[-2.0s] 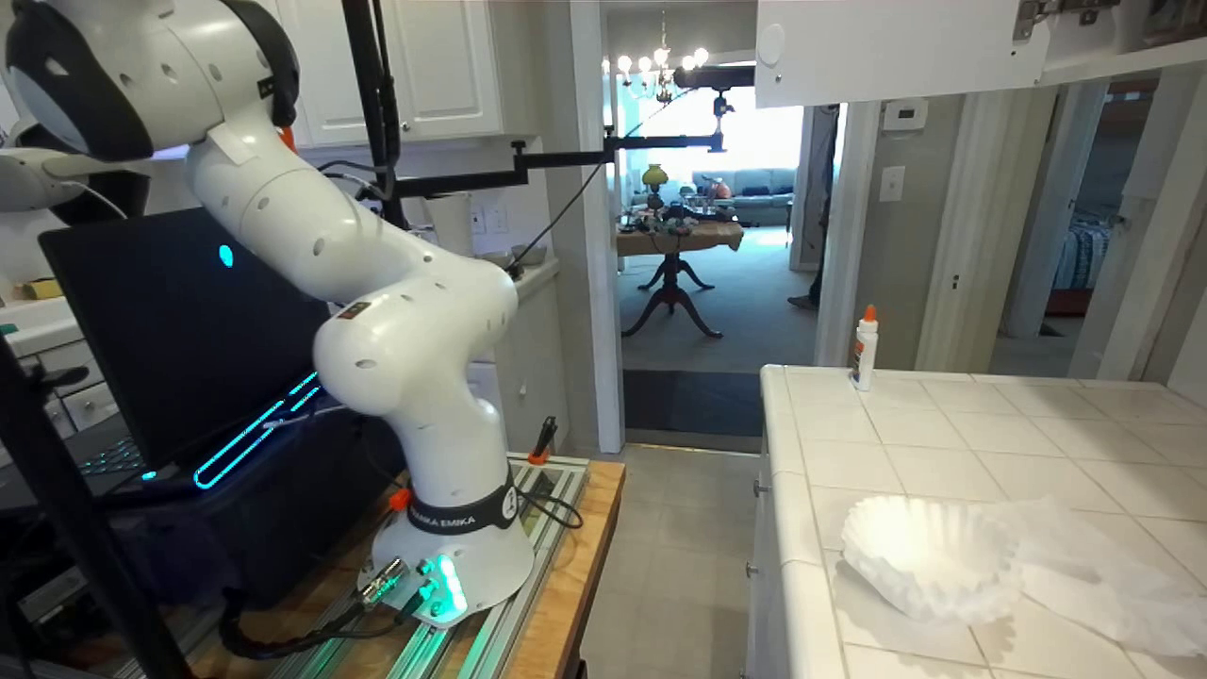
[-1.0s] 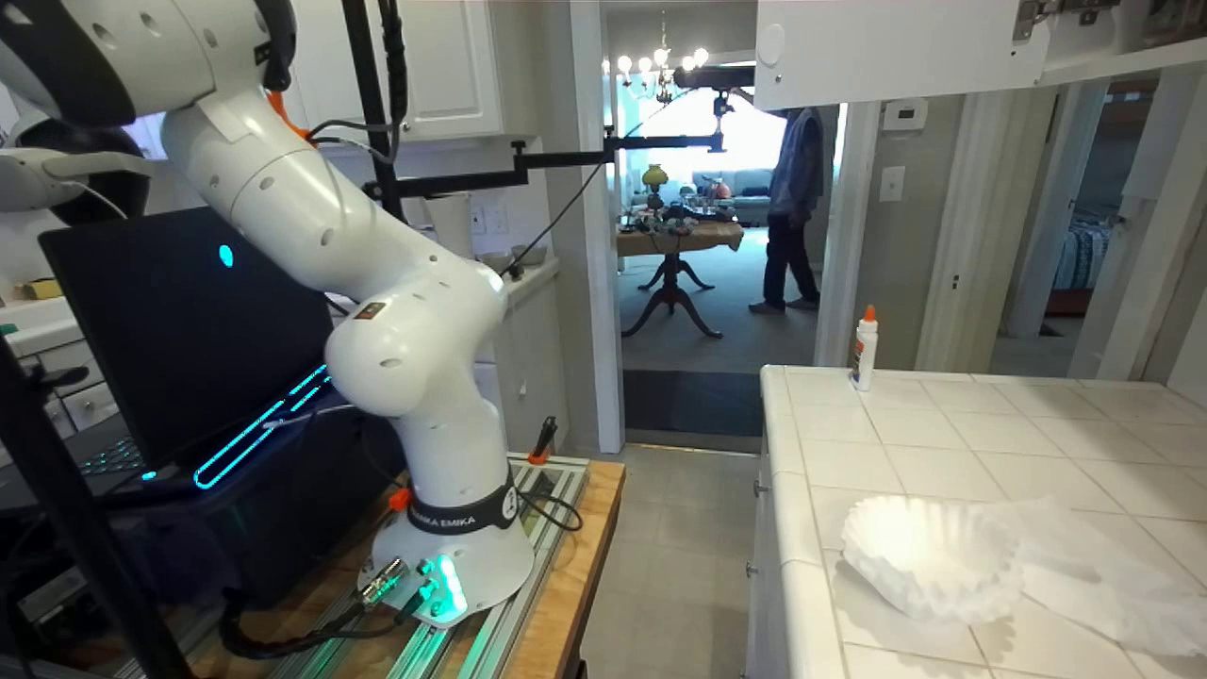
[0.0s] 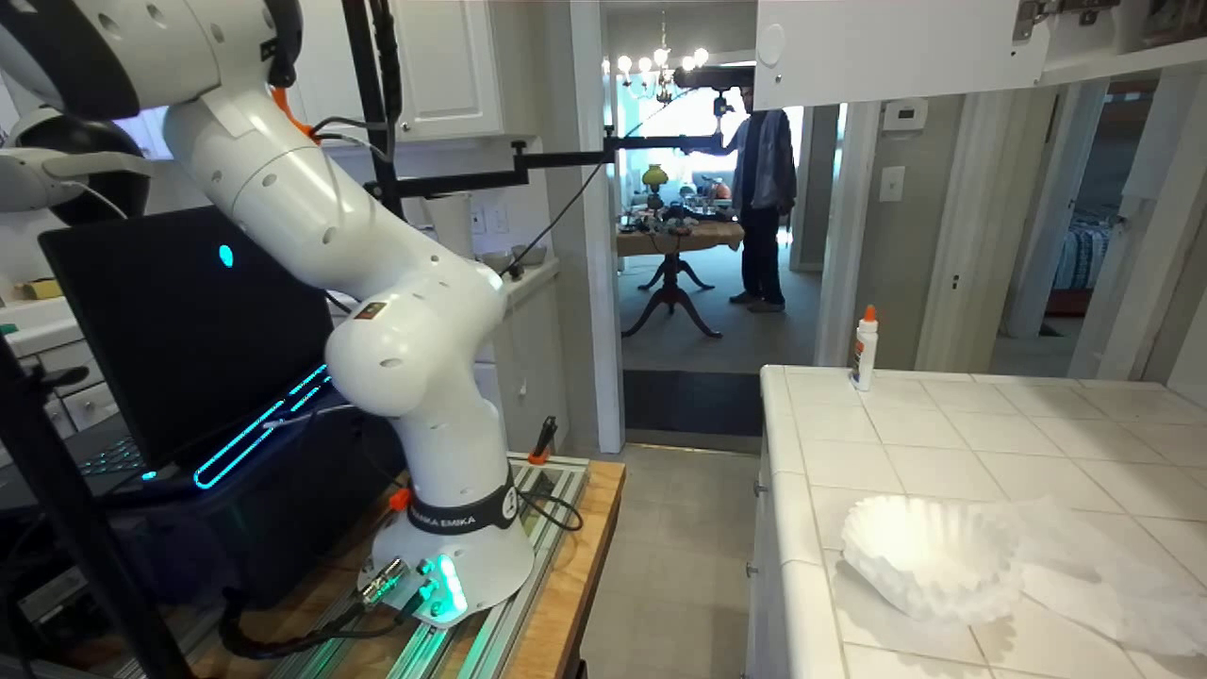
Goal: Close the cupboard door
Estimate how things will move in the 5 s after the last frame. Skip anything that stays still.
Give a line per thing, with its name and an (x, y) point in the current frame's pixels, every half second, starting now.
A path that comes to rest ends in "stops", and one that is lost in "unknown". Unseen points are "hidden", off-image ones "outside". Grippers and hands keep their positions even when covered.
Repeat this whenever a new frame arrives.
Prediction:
white cupboard door: hidden (849, 2) (877, 6) (915, 12) (951, 15) (991, 20) (1022, 23) (1044, 24) (1071, 25) (1100, 26) (1132, 26)

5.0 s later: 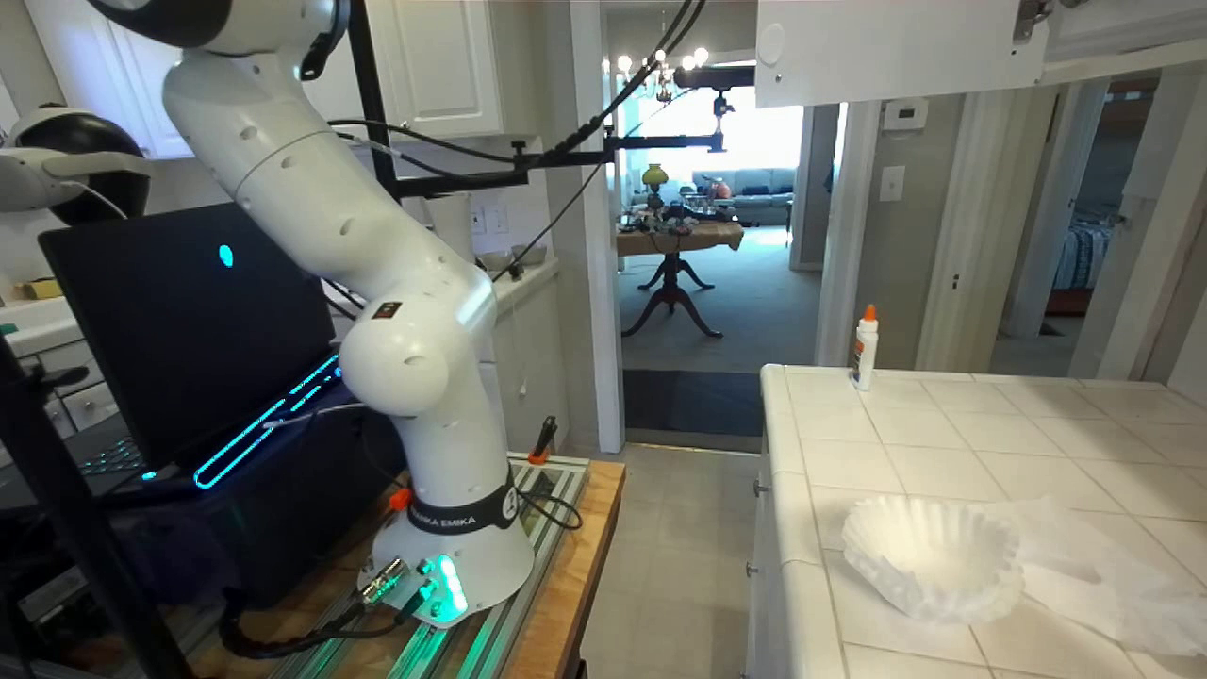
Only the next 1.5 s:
white cupboard door: (1132, 26) (1156, 24) (1173, 23) hidden

